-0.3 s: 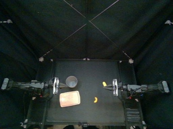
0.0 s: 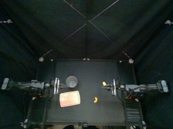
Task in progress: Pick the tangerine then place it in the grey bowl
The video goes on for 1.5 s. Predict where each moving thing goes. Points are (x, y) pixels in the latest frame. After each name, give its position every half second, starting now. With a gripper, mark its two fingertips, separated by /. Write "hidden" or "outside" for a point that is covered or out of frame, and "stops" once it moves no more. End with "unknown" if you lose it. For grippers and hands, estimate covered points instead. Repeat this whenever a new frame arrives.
right gripper: (101, 87)/(101, 88) (98, 89)/(99, 90) (96, 92)/(98, 94) (95, 96)/(98, 98)

